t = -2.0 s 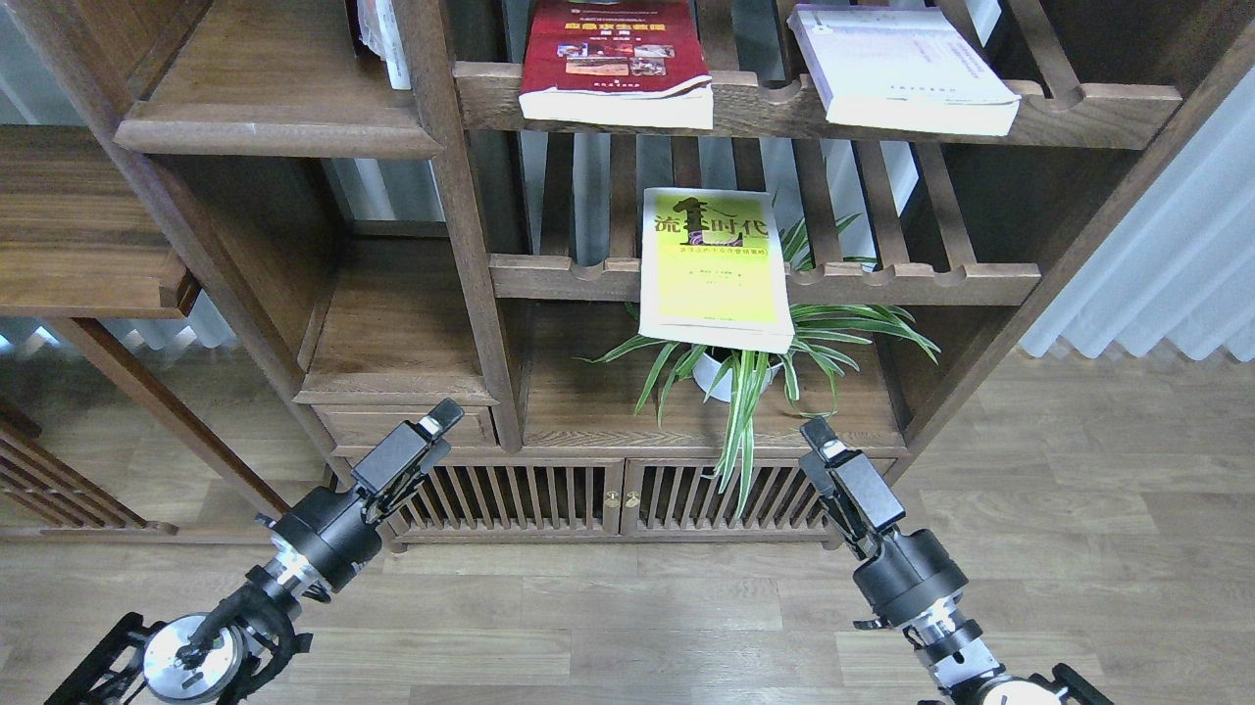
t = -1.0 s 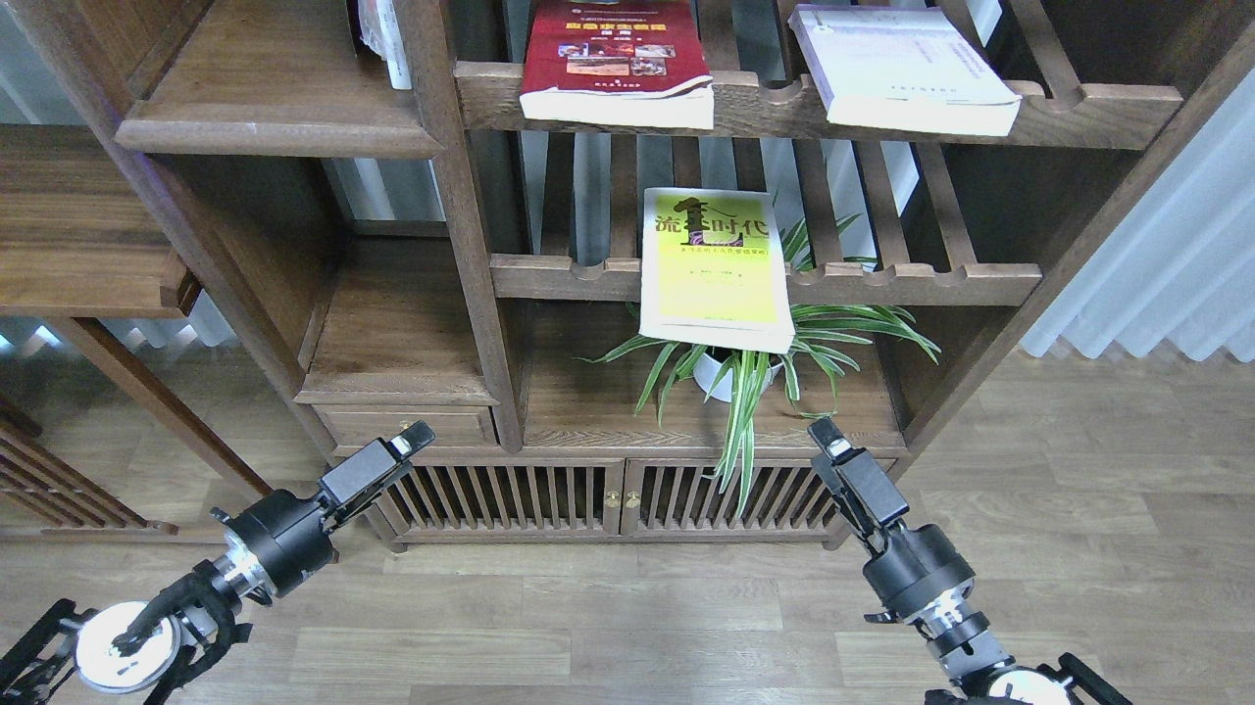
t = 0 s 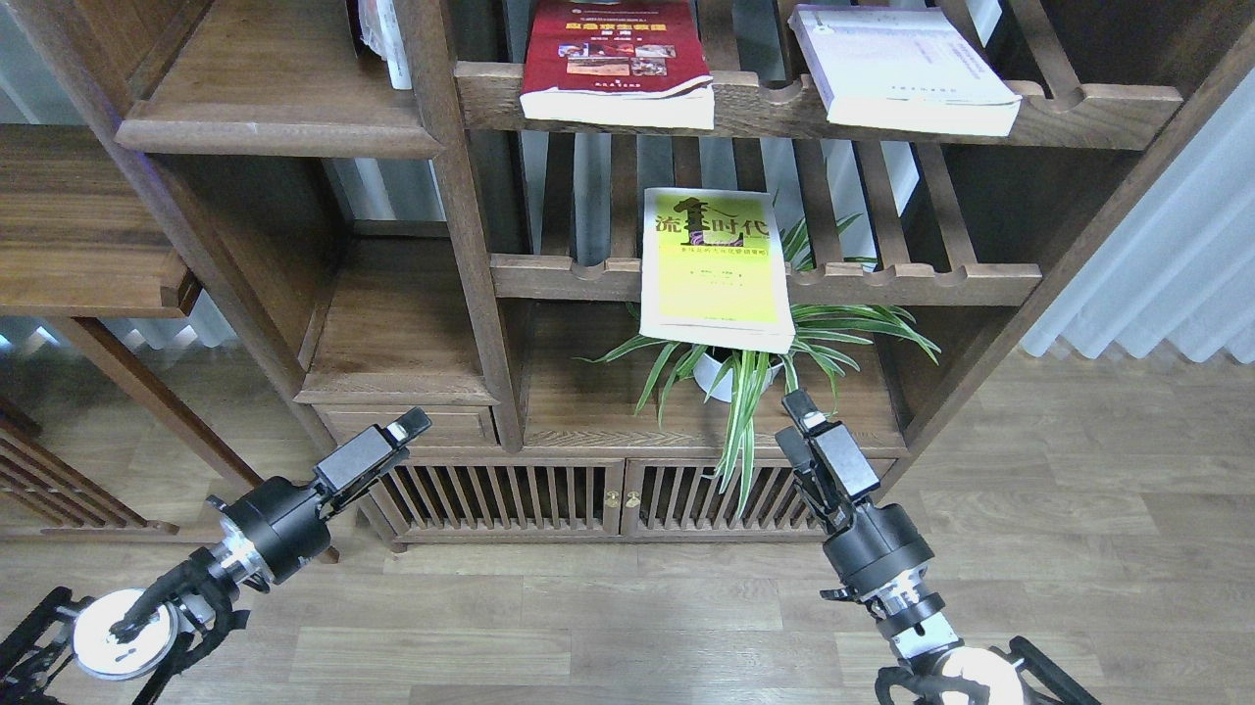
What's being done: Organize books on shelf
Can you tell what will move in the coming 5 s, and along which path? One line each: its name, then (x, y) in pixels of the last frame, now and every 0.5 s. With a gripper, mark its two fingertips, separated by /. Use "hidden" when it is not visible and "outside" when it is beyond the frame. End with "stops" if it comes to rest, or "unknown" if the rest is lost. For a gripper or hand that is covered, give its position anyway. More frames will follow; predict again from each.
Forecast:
robot's left gripper: (401, 399)/(455, 470) (389, 396)/(444, 465) (389, 398)/(443, 468) (396, 402)/(449, 472) (379, 396)/(435, 465) (353, 395)/(413, 459) (341, 397)/(401, 459) (335, 390)/(396, 452) (325, 388)/(387, 450) (313, 384)/(376, 446) (292, 369)/(359, 430)
robot's right gripper: (827, 389)/(747, 429) (824, 411)/(746, 443) (802, 433)/(725, 464) (792, 438)/(715, 465) (762, 468)/(686, 499) (756, 422)/(679, 449) (733, 363)/(659, 384) (735, 340)/(663, 353) (753, 322)/(688, 329) (737, 309)/(700, 312) (699, 294)/(697, 294)

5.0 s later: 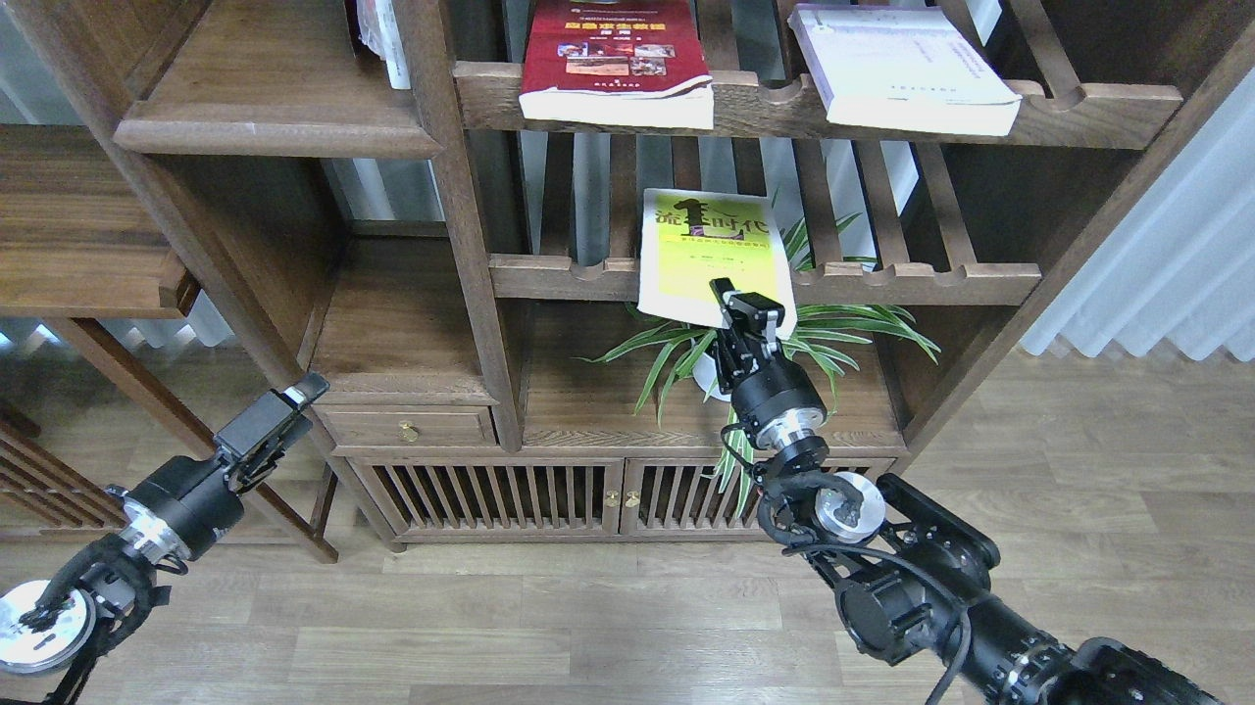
yellow-green book: (714, 260) (656, 325) (607, 473) (552, 551) (531, 589) (516, 619) (504, 636) (502, 633) (500, 628) (431, 615) (331, 586)
robot's left gripper: (293, 369)/(359, 430) (274, 366)/(345, 422) (301, 429)/(372, 476) (330, 526)/(395, 574) (337, 558)/(397, 608) (385, 607)/(438, 662) (421, 637)/(467, 694) (464, 610)/(493, 646) (481, 634)/(483, 636) (440, 617)/(442, 619) (353, 561)/(355, 564)
robot's right gripper: (702, 292)/(700, 293) (660, 378)/(658, 379) (640, 522)/(638, 523) (561, 584)/(558, 586) (540, 622)/(537, 625) (509, 678)/(507, 681) (505, 686)/(502, 689) (505, 688)/(503, 691) (508, 689)/(502, 696) (621, 638)/outside (703, 579)/(643, 630)

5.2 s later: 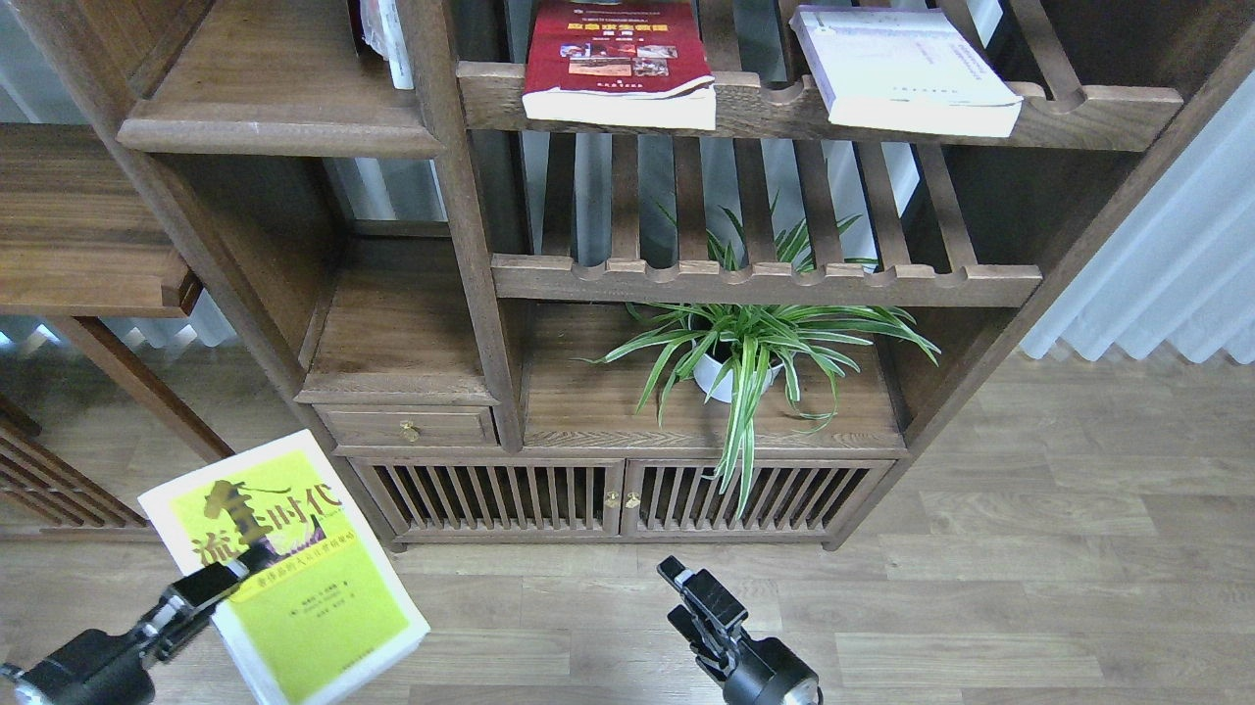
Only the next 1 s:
yellow-green book: (286, 574) (129, 492) (14, 358)
robot's left gripper: (277, 551)/(280, 553) (65, 480)/(70, 483) outside

